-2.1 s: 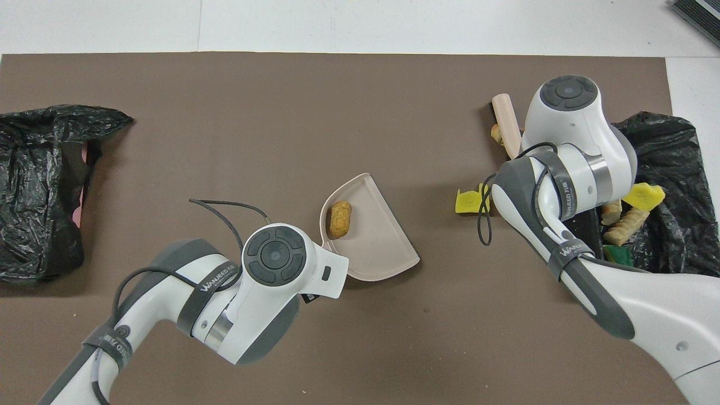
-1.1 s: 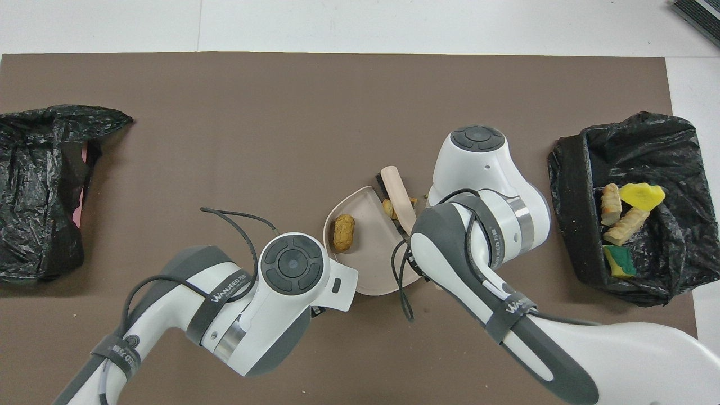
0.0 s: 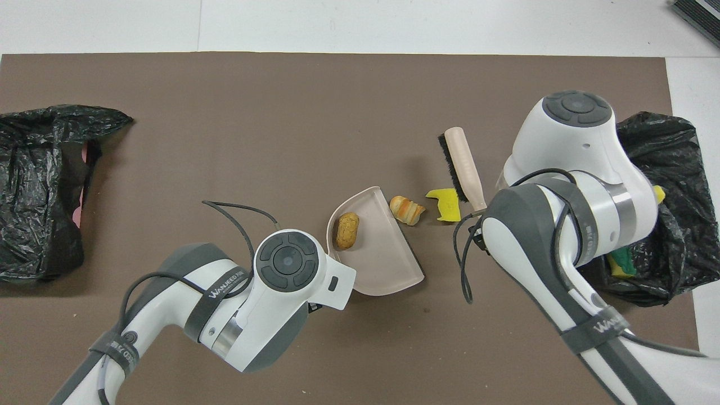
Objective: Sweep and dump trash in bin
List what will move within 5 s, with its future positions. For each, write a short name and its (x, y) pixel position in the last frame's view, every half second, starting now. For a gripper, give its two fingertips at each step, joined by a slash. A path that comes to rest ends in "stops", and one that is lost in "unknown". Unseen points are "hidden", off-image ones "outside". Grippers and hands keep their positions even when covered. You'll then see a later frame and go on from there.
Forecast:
beige dustpan: (363, 247) (361, 247) (359, 246) (353, 237) (329, 207) (274, 182) (192, 174) (87, 186) (13, 192) (0, 190) hidden
beige hand brush: (476, 196) (484, 206) (434, 234) (415, 252) (416, 265) (374, 276) (348, 308) (346, 335) stops
brown bread nugget: (347, 230) (344, 230) (342, 229) (334, 229) (310, 198) (257, 172) (175, 163) (74, 173) hidden hidden hidden
striped croissant piece: (406, 209) (406, 209) (378, 208) (353, 207) (332, 178) (285, 156) (208, 147) (110, 156) (24, 162) hidden (12, 171)
yellow sponge piece: (446, 204) (446, 204) (397, 222) (368, 235) (343, 207) (288, 187) (209, 180) (107, 191) (22, 198) hidden (12, 204)
robot's left gripper: (306, 282)/(300, 269) (304, 282)/(298, 269) (303, 281)/(297, 268) (299, 271)/(293, 258) (268, 233)/(264, 220) (201, 203)/(199, 188) (110, 189)/(109, 173) outside outside outside outside
robot's right gripper: (503, 245)/(491, 249) (505, 246)/(494, 250) (450, 285)/(439, 291) (452, 294)/(441, 300) (445, 325)/(431, 329) (381, 337)/(366, 337) (339, 372)/(326, 372) (351, 396)/(338, 397) (359, 398)/(346, 398) (362, 394)/(342, 395) (377, 353)/(335, 348)

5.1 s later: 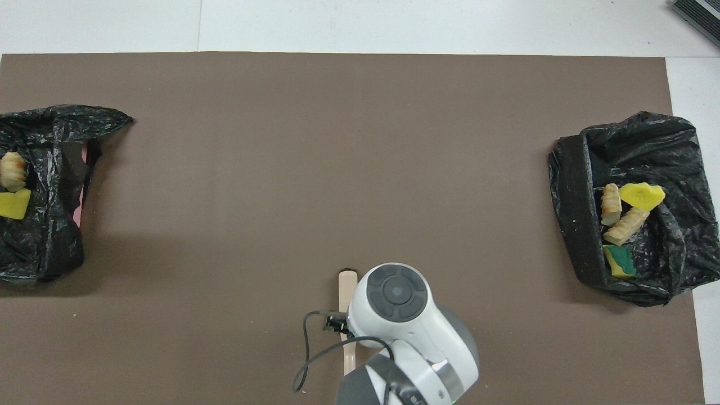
beige dustpan: hidden hidden (0, 180) (59, 163) (130, 143) (217, 149) (292, 168) (337, 180) (345, 182) stops
striped croissant piece: (12, 171) (31, 173) (31, 173) hidden hidden hidden (31, 173) stops
robot's left gripper: outside outside outside outside (69, 204)/(52, 195) (196, 215)/(178, 212) (289, 231)/(272, 230) (353, 232)/(338, 232) (358, 228)/(333, 229) (349, 231)/(304, 234) (334, 242)/(285, 245)
robot's right gripper: (386, 334)/(342, 327) (459, 257)/(417, 244) (543, 210)/(493, 196) (585, 197)/(528, 181) (647, 192)/(583, 179) (669, 199)/(603, 184) (693, 200)/(626, 190) (687, 201)/(621, 192) (677, 201)/(612, 192) (682, 210)/(616, 201) (682, 209)/(616, 201)

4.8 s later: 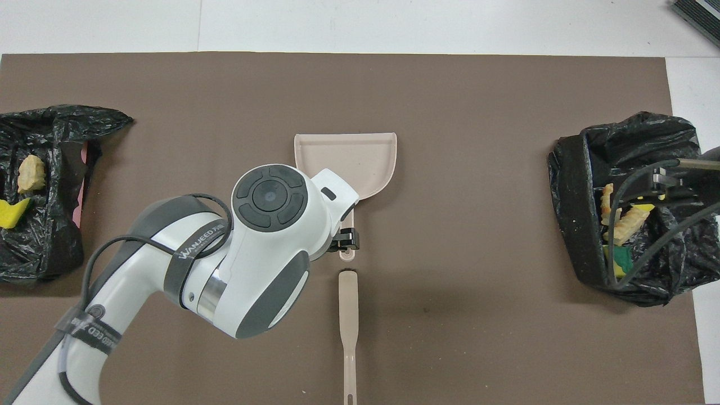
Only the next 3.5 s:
robot's left gripper: (341, 245)/(293, 247) (294, 214)/(244, 223) (211, 174)/(160, 181) (135, 175)/(80, 180) (62, 178)/(2, 181) (34, 181)/outside (41, 181)/outside (60, 183)/outside

